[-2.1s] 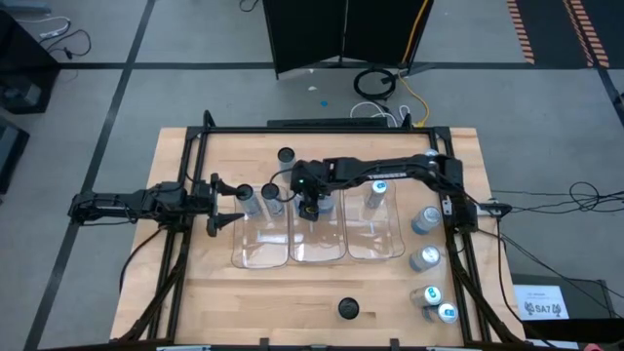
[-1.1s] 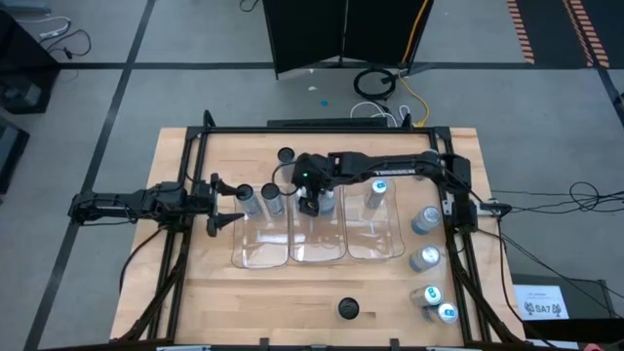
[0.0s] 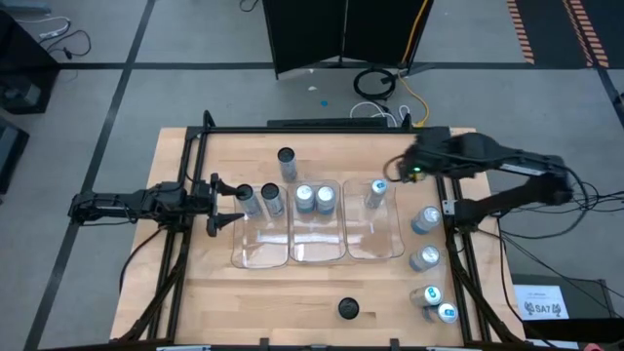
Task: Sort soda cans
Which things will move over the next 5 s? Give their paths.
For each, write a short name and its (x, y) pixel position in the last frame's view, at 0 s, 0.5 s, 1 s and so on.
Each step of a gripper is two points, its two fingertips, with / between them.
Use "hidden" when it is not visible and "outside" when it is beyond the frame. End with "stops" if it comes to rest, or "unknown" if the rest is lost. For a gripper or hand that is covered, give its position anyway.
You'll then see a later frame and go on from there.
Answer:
slim silver-blue can: (424, 166) (424, 166) (424, 166) (424, 166) (424, 166) (424, 162) (418, 146) (390, 161) (358, 183) (357, 189) (357, 193)
robot's right gripper: (407, 162)/(429, 154) (433, 147)/(457, 147) (427, 146)/(450, 147) (422, 154)/(442, 155) (420, 160)/(440, 161) (422, 161)/(435, 161) (419, 147)/(432, 147) (386, 154)/(394, 151) (361, 178)/(370, 173) (358, 182)/(368, 174) (352, 187)/(362, 178)

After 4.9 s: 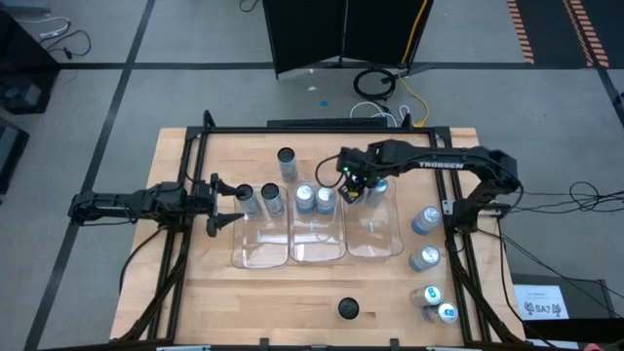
robot's right gripper: (352, 187)/(363, 178) (351, 189)/(362, 180) (353, 188)/(364, 179) (351, 187)/(364, 178) (351, 182)/(363, 171) (364, 192)/(377, 180) (401, 201)/(417, 193) (420, 207)/(437, 201) (422, 209)/(440, 203) (416, 213)/(437, 204) (419, 215)/(437, 201)

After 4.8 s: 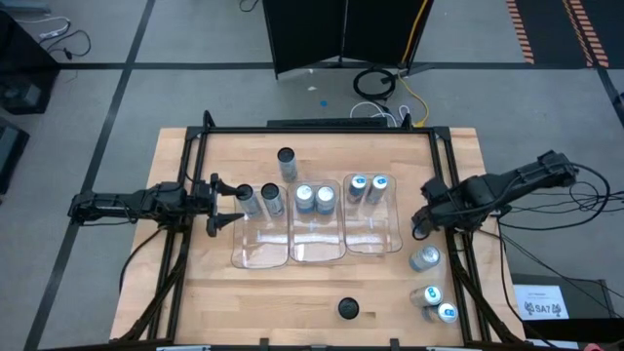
wide silver-blue can: (426, 220) (426, 220) (426, 220) (426, 220) (425, 220) (422, 216) (403, 194) (326, 213) (308, 216) (304, 219) (303, 218)
robot's right gripper: (418, 217)/(437, 204) (420, 220)/(438, 205) (419, 218)/(435, 204) (422, 226)/(435, 208) (423, 228)/(434, 213) (420, 224)/(432, 210) (406, 200)/(418, 187) (335, 218)/(341, 200) (312, 223)/(317, 204) (310, 220)/(314, 202) (306, 219)/(311, 201)

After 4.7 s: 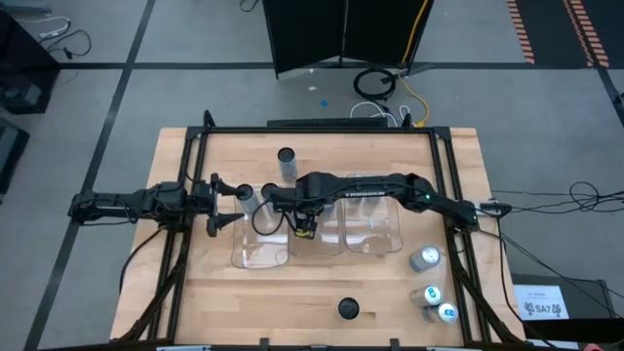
robot's right gripper: (308, 219)/(312, 200) (306, 219)/(311, 201) (306, 220)/(311, 201) (306, 220)/(310, 201) (313, 221)/(319, 196) (324, 229)/(336, 201) (367, 232)/(388, 212) (415, 225)/(439, 221) (408, 249)/(431, 243) (414, 263)/(437, 253) (419, 263)/(435, 256)

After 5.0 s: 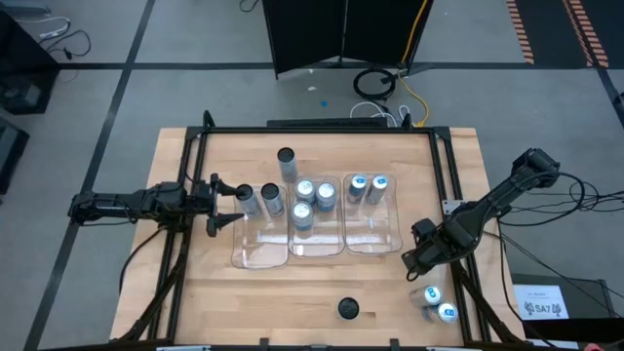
wide silver-blue can: hidden (414, 255) (387, 240) (347, 220) (333, 211) (328, 210) (326, 215) stops
robot's right gripper: (419, 263)/(435, 256) (421, 261)/(438, 252) (395, 237)/(406, 223) (354, 228)/(361, 211) (341, 218)/(348, 202) (330, 216)/(337, 200) (330, 221)/(335, 205) (327, 223)/(334, 204) (326, 223)/(332, 202) (342, 213)/(352, 190) (394, 236)/(411, 219)

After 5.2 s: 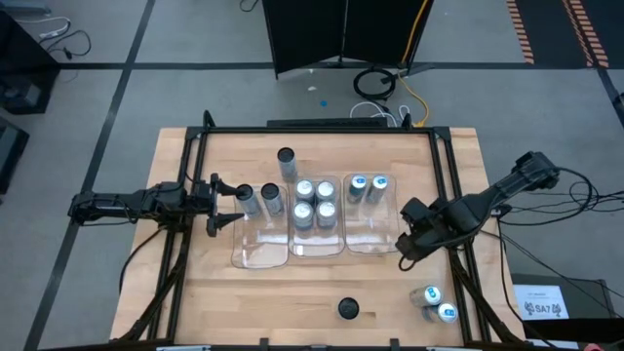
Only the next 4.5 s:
slim silver-blue can: (425, 296) (425, 296) (425, 296) (425, 296) hidden (425, 296) (423, 294) (418, 289) (401, 245) (388, 210)
robot's right gripper: (402, 238)/(419, 221) (397, 245)/(414, 228) (391, 251)/(408, 235) (405, 272)/(424, 258) (419, 292)/(439, 279) (422, 308)/(439, 295) (430, 308)/(442, 297) (421, 298)/(431, 287) (402, 259)/(408, 246) (387, 216)/(398, 206)

